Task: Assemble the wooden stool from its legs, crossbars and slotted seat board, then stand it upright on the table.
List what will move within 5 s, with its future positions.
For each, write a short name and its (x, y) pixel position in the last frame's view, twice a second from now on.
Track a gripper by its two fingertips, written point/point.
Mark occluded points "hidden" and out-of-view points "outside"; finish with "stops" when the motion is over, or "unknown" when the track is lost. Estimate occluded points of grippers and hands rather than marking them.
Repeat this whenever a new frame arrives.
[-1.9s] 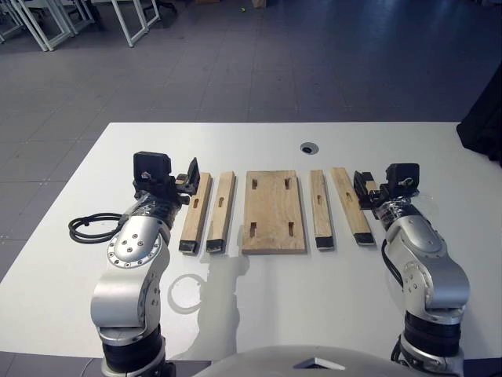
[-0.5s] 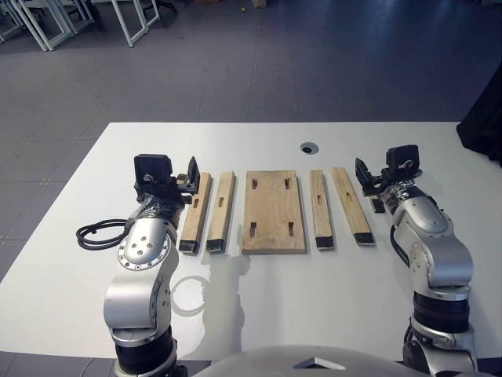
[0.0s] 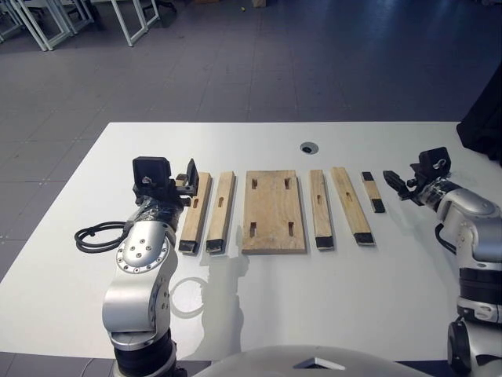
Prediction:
short wooden crossbar with black ends: (373, 192) (373, 192) (373, 192) (338, 173) (303, 154) (271, 141) (250, 152) (234, 157) (203, 156) (190, 173) (179, 187)
left gripper: (155, 160)/(192, 159) (153, 160)/(191, 159) (154, 159)/(191, 157) (182, 146)/(209, 145) (210, 134)/(227, 133) (232, 123)/(240, 122) (229, 117)/(237, 115) (212, 123)/(224, 126) (177, 124)/(189, 128) (168, 142)/(178, 145) (160, 156)/(170, 160)
right gripper: (384, 171)/(412, 165) (369, 196)/(394, 190) (366, 205)/(385, 200) (335, 188)/(351, 182) (304, 172)/(317, 164) (276, 161)/(287, 152) (258, 173)/(268, 163) (252, 181)/(266, 169) (253, 189)/(274, 171) (257, 197)/(280, 180) (260, 204)/(284, 188)

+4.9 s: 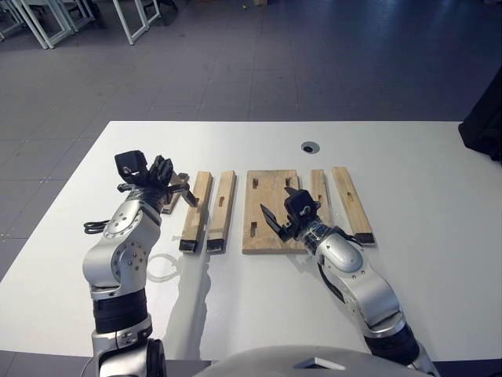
short wooden crossbar with black ends: (179, 187) (179, 187) (179, 187) (178, 186) (184, 188) (187, 189) (184, 190) (185, 191) (186, 192) (183, 192) (142, 122)
wooden stool leg with black tip: (195, 213) (195, 212) (194, 210) (191, 210) (195, 213) (198, 215) (196, 216) (196, 217) (197, 219) (195, 218) (174, 153)
left gripper: (160, 156)/(169, 159) (161, 157)/(170, 160) (163, 158)/(171, 161) (166, 161)/(175, 163) (170, 175)/(187, 176) (164, 170)/(192, 170) (133, 103)/(171, 103) (131, 103)/(161, 101) (159, 235)/(190, 233) (176, 253)/(197, 252) (164, 191)/(184, 186)
right gripper: (260, 204)/(285, 188) (259, 205)/(283, 188) (258, 206)/(282, 188) (258, 207)/(282, 188) (259, 202)/(283, 185) (261, 199)/(285, 181) (261, 197)/(285, 180) (259, 196)/(284, 179) (265, 202)/(290, 185) (266, 200)/(291, 183) (276, 175)/(304, 162)

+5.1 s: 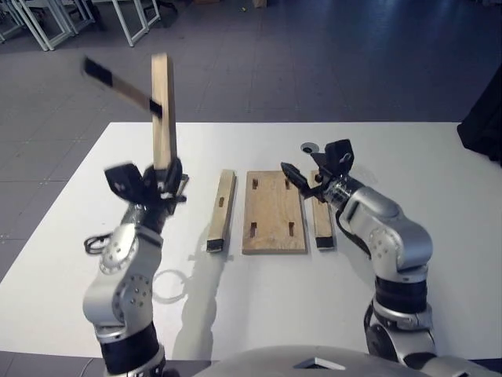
short wooden crossbar with black ends: (123, 87) (213, 46) (239, 60) (271, 51) (310, 51) (319, 55) (313, 82) (302, 161) (294, 175) (280, 180) (275, 174)
wooden stool leg with black tip: (164, 122) (267, 64) (297, 75) (324, 81) (354, 86) (358, 84) (349, 105) (340, 172) (331, 184) (319, 184) (312, 175)
slotted wooden seat board: (273, 212) (273, 212) (273, 212) (273, 212) (273, 212) (273, 212) (274, 223) (270, 258) (269, 257) (264, 250) (264, 245)
left gripper: (154, 165)/(178, 159) (244, 128)/(255, 126) (259, 151)/(270, 148) (226, 150)/(236, 148) (205, 162)/(220, 166) (218, 202)/(252, 222) (224, 215)/(254, 240) (218, 233)/(240, 268) (218, 232)/(241, 264) (214, 225)/(240, 253) (213, 222)/(239, 249)
right gripper: (282, 163)/(311, 153) (264, 83)/(262, 110) (253, 103)/(258, 120) (275, 109)/(275, 120) (302, 111)/(300, 119) (305, 108)/(308, 117) (302, 130)/(307, 135) (306, 200)/(312, 194) (302, 211)/(309, 202) (293, 214)/(300, 201) (289, 207)/(296, 195)

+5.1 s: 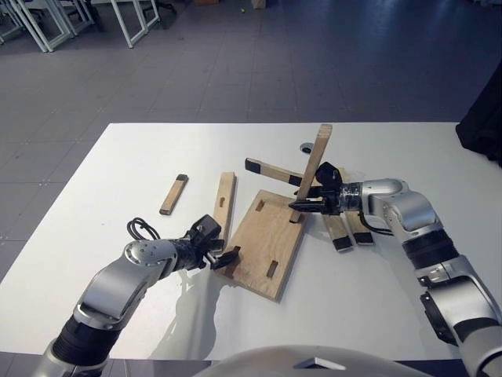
wooden stool leg with black tip: (311, 173) (312, 168) (312, 167) (314, 168) (317, 167) (317, 167) (317, 167) (308, 161) (302, 158) stops
wooden stool leg with black tip: (221, 212) (221, 212) (221, 212) (221, 212) (221, 212) (221, 212) (221, 212) (232, 212) stops
slotted wooden seat board: (264, 243) (268, 242) (268, 242) (269, 242) (271, 240) (271, 240) (271, 240) (281, 241) stops
wooden stool leg with black tip: (351, 206) (351, 206) (351, 206) (351, 206) (351, 206) (351, 206) (351, 206) (328, 181) (243, 134) (195, 124) (179, 141)
left gripper: (213, 221)/(239, 248) (221, 228)/(247, 255) (221, 229)/(247, 257) (222, 229)/(248, 257) (220, 229)/(247, 256) (207, 233)/(235, 260) (195, 238)/(223, 264) (225, 220)/(247, 238) (232, 167)/(245, 164) (235, 142)/(245, 135) (219, 146)/(229, 145)
right gripper: (289, 205)/(295, 193) (296, 218)/(307, 200) (343, 104)/(364, 92) (299, 82)/(319, 81) (349, 40)/(370, 46) (347, 125)/(368, 124) (346, 209)/(367, 203) (342, 206)/(358, 198) (294, 175)/(307, 164) (263, 179)/(274, 163) (269, 204)/(281, 185)

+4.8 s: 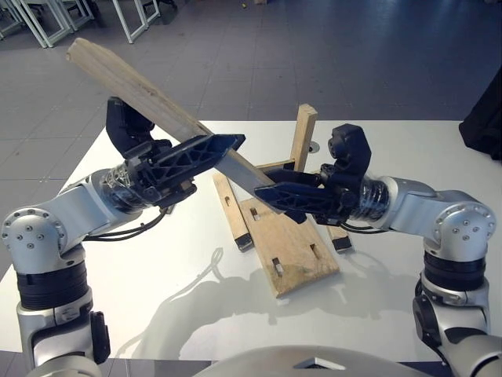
wooden stool leg with black tip: (233, 211) (233, 211) (233, 211) (233, 211) (233, 211) (231, 211) (224, 214) stops
wooden stool leg with black tip: (185, 130) (169, 158) (198, 181) (206, 186) (211, 183) (216, 187) (211, 189) (219, 184) (226, 178) (231, 174) (235, 170)
left gripper: (235, 141)/(245, 137) (195, 154)/(206, 159) (220, 172)/(230, 187) (226, 177)/(237, 192) (231, 175)/(240, 190) (235, 179)/(243, 194) (231, 182)/(239, 195) (235, 178)/(244, 192) (241, 174)/(249, 188) (245, 170)/(253, 185) (249, 166)/(257, 182)
right gripper: (254, 190)/(265, 172) (290, 224)/(304, 206) (290, 270)/(303, 244) (290, 281)/(302, 253) (291, 282)/(302, 254) (293, 282)/(303, 252) (293, 282)/(303, 252) (291, 281)/(301, 251) (289, 280)/(299, 251) (269, 195)/(283, 178) (252, 114)/(269, 109)

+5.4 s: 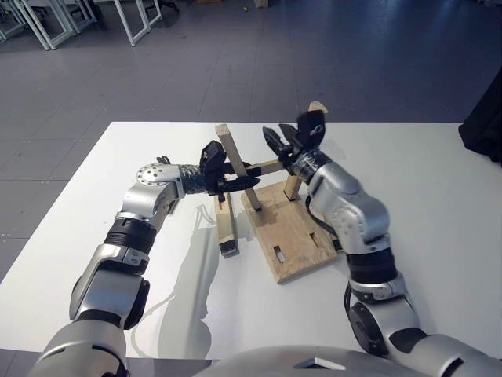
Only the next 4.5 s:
short wooden crossbar with black ends: (269, 167) (265, 168) (255, 170) (261, 174) (260, 178) (260, 178) (260, 178) (262, 180) (265, 183) (265, 184)
wooden stool leg with black tip: (305, 151) (298, 153) (289, 157) (295, 161) (294, 162) (294, 162) (294, 162) (296, 163) stops
slotted wooden seat board: (286, 230) (281, 232) (271, 239) (277, 240) (279, 243) (279, 244) (279, 244) (282, 246) (286, 249) (286, 250)
wooden stool leg with black tip: (238, 168) (230, 169) (218, 170) (225, 175) (224, 179) (224, 180) (224, 180) (225, 183) (228, 188) (228, 188)
left gripper: (251, 165)/(260, 180) (244, 167)/(253, 182) (233, 168)/(241, 184) (238, 172)/(247, 187) (240, 201)/(247, 218) (192, 149)/(206, 170) outside outside (125, 8)/(143, 6) (114, 155)/(141, 150)
right gripper: (264, 127)/(279, 124) (348, 140)/(362, 133) (293, 172)/(303, 162) (296, 265)/(302, 253) (293, 272)/(300, 259) (293, 263)/(301, 250) (291, 265)/(300, 253) (294, 246)/(302, 232) (298, 220)/(306, 206) (340, 287)/(332, 257)

